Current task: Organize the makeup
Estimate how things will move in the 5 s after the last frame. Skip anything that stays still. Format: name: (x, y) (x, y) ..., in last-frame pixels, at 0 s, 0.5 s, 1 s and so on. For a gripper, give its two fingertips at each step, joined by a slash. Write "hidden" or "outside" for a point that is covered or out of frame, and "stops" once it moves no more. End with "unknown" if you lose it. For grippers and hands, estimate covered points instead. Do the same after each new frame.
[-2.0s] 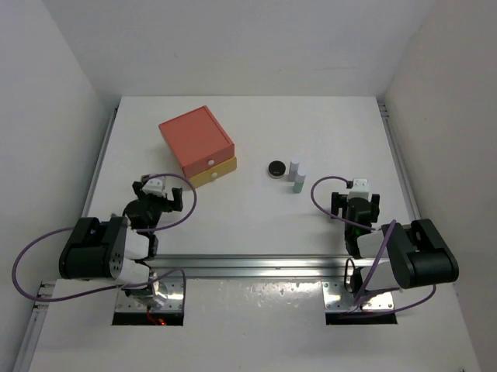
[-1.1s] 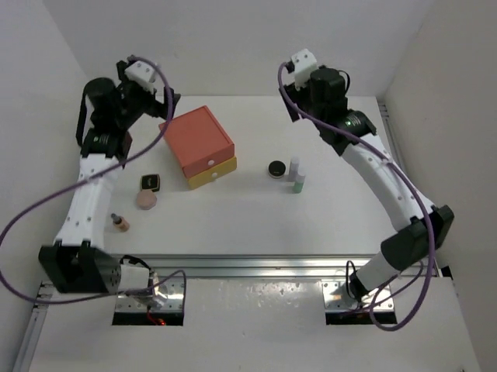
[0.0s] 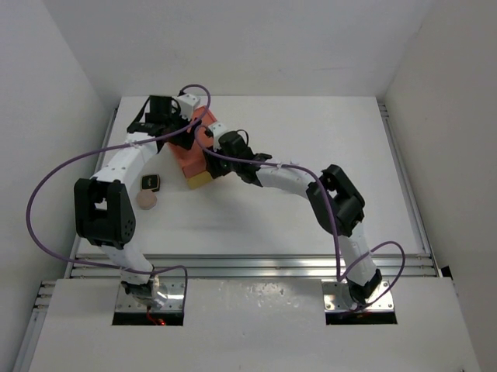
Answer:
green bottle with white cap: hidden hidden hidden hidden (299, 181) hidden hidden (299, 181) (299, 181) (299, 181) (280, 171)
robot's left gripper: (176, 130)/(194, 140) (178, 131)/(195, 140) (178, 131)/(195, 140) (178, 131)/(195, 140) (176, 130)/(194, 139) (171, 113)/(193, 127) (131, 93)/(162, 106) (94, 170)/(125, 172) (97, 173)/(128, 174) (102, 170)/(132, 171) (110, 153)/(139, 159)
robot's right gripper: (207, 168)/(217, 162) (205, 162)/(215, 156) (208, 159)/(211, 157) (215, 167)/(218, 165) (224, 184)/(228, 181) (226, 194)/(243, 176) (247, 190)/(266, 172) (275, 168)/(299, 158) (289, 177)/(309, 168) (297, 177)/(306, 173) (299, 181)/(307, 178)

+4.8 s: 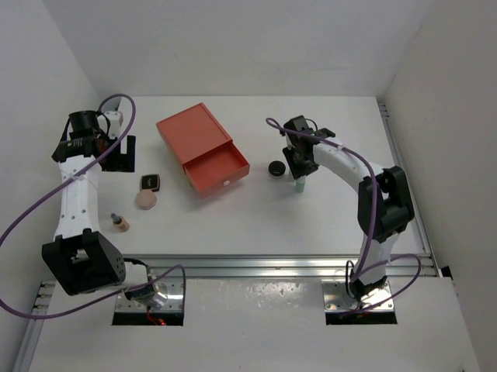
green bottle with white cap: (301, 181) (255, 161) (220, 154) (213, 169) (224, 180) stops
lavender bottle with white cap: (294, 170) (294, 170) (294, 170) (294, 170) (294, 170) (294, 170) (294, 170) (294, 170) (294, 144) (237, 139) (212, 163)
robot's left gripper: (102, 166)/(132, 167) (135, 128)/(161, 139) (165, 120)/(188, 129) (166, 122)/(190, 130) (166, 123)/(188, 131) (169, 122)/(191, 130) (173, 122)/(195, 130) stops
robot's right gripper: (298, 178)/(305, 175) (282, 166)/(289, 161) (215, 154)/(220, 151) (207, 160)/(217, 157) (213, 138)/(225, 133) (267, 128)/(288, 124) (286, 165)/(308, 159) (292, 166)/(298, 164) (299, 153)/(306, 150) (236, 137)/(243, 134) (211, 162)/(216, 161)

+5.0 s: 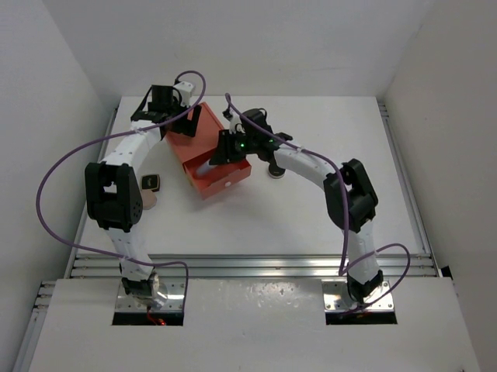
lavender bottle with white cap: (210, 165) (215, 174) stops
robot's left gripper: (175, 123)/(196, 130) (175, 123)/(197, 130) (175, 123)/(197, 130) (175, 122)/(197, 130) (175, 122)/(197, 130) (175, 122)/(197, 130) (174, 124)/(197, 132) (166, 120)/(190, 131) (117, 166)/(144, 174) (104, 198)/(132, 203) (107, 221)/(134, 220)
robot's right gripper: (210, 163)/(216, 162) (204, 159)/(220, 154) (224, 146)/(240, 139) (238, 154)/(252, 150) (239, 159)/(245, 156) (243, 159)/(243, 159) stops

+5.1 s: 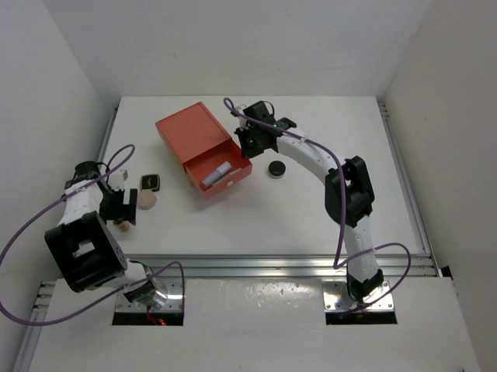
beige foundation bottle: (120, 222) (121, 222) (114, 194) (128, 150) (186, 137) (213, 153) (215, 158) hidden (214, 161) (203, 164) (202, 163)
robot's left gripper: (108, 224)/(135, 223) (118, 225)/(132, 225) (117, 215)/(126, 215) (122, 150)/(131, 152) (186, 138)/(192, 142) (212, 152)/(217, 158) (213, 156)/(219, 162) (208, 156)/(223, 171) (210, 147)/(226, 160) (216, 155)/(221, 160) (196, 112)/(212, 122)

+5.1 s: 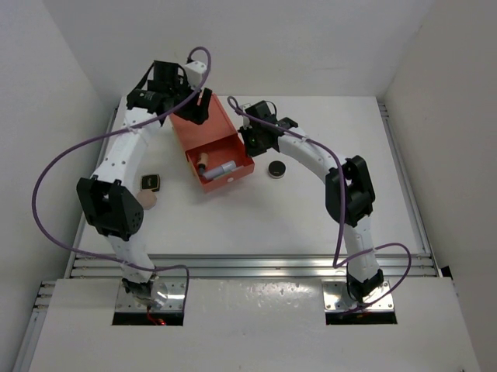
beige foundation bottle: (202, 163) (203, 163) (206, 163) (211, 165) (212, 165) (211, 164) (210, 163) (210, 160) stops
robot's left gripper: (191, 108)/(208, 116) (166, 105)/(186, 106) (168, 102)/(187, 101) (174, 108)/(184, 107) (173, 110)/(184, 109) (166, 107)/(185, 108) (176, 107)/(193, 112) (185, 113)/(193, 116) stops
robot's right gripper: (247, 155)/(248, 154) (248, 154)/(248, 154) (248, 154)/(248, 154) (249, 153)/(249, 153) (249, 152)/(249, 152) (248, 151)/(248, 151) (248, 151)/(248, 151) (247, 150)/(248, 150) (234, 145)/(248, 140) (252, 142)/(253, 141) (233, 173)/(234, 173)

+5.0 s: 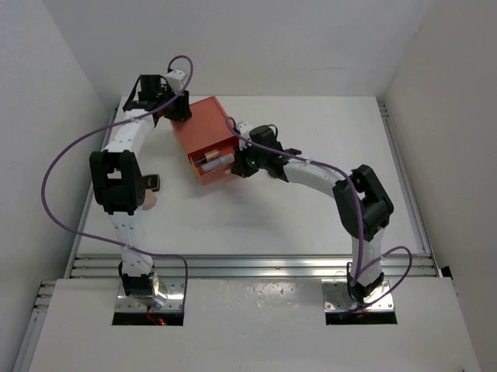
robot's left gripper: (184, 113)/(192, 115) (183, 112)/(191, 115) (182, 112)/(193, 115) (181, 112)/(196, 115) (168, 91)/(181, 92) (163, 110)/(174, 108) (166, 114)/(177, 113) (162, 113)/(176, 113) (156, 94)/(172, 96) (173, 118)/(187, 120) (174, 118)/(187, 120)
robot's right gripper: (232, 171)/(232, 171) (218, 148)/(218, 147) (222, 155)/(224, 154) (240, 157)/(241, 157) (235, 154)/(235, 154) (228, 161)/(229, 161) (225, 165)/(225, 165) (225, 165)/(226, 165) (221, 167)/(231, 163) (216, 165)/(225, 160) (221, 164)/(224, 163)

